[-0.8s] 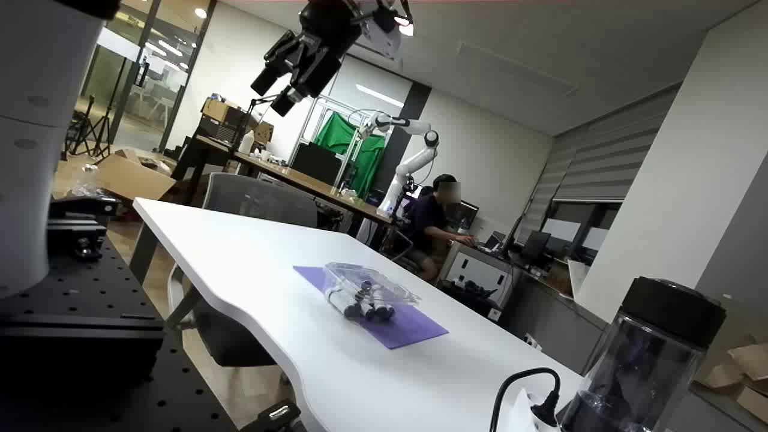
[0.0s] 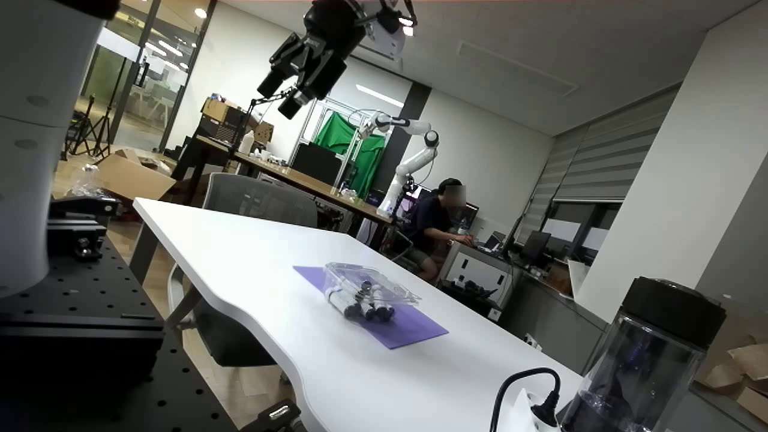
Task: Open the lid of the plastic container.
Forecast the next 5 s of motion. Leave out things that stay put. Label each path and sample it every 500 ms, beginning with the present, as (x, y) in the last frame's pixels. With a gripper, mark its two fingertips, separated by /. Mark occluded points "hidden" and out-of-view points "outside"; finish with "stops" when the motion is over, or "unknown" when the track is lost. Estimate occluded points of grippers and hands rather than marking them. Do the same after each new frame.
gripper: (287, 117)/(266, 98) (402, 172)/(376, 156) (455, 219)/(428, 203) (457, 220)/(430, 204) (450, 236)/(425, 218) (427, 292)/(406, 271) (419, 309)/(400, 287) (425, 300)/(406, 279) (426, 297)/(409, 275) (428, 302)/(411, 279) (422, 303)/(407, 279)

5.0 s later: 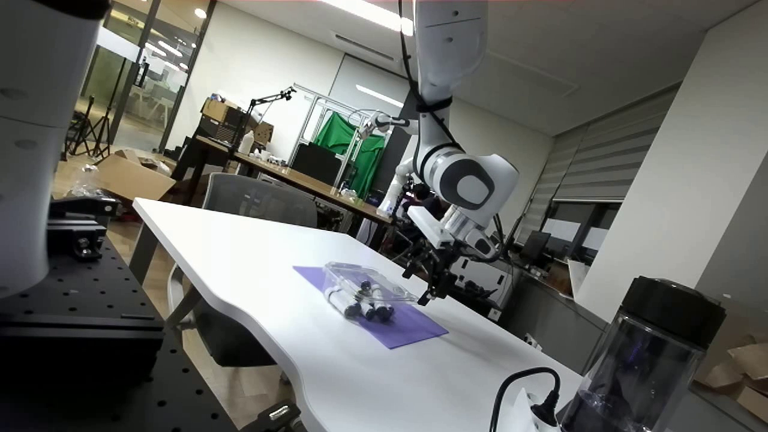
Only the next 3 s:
clear plastic container lid: (371, 282) (372, 280) (371, 275) (368, 257) (357, 246) (336, 254) (316, 263)
gripper: (422, 303)/(407, 279) (422, 302)/(409, 277) (420, 291)/(410, 265) (408, 267)/(407, 242) (393, 223)/(399, 199) (357, 199)/(364, 176) (393, 201)/(385, 178)

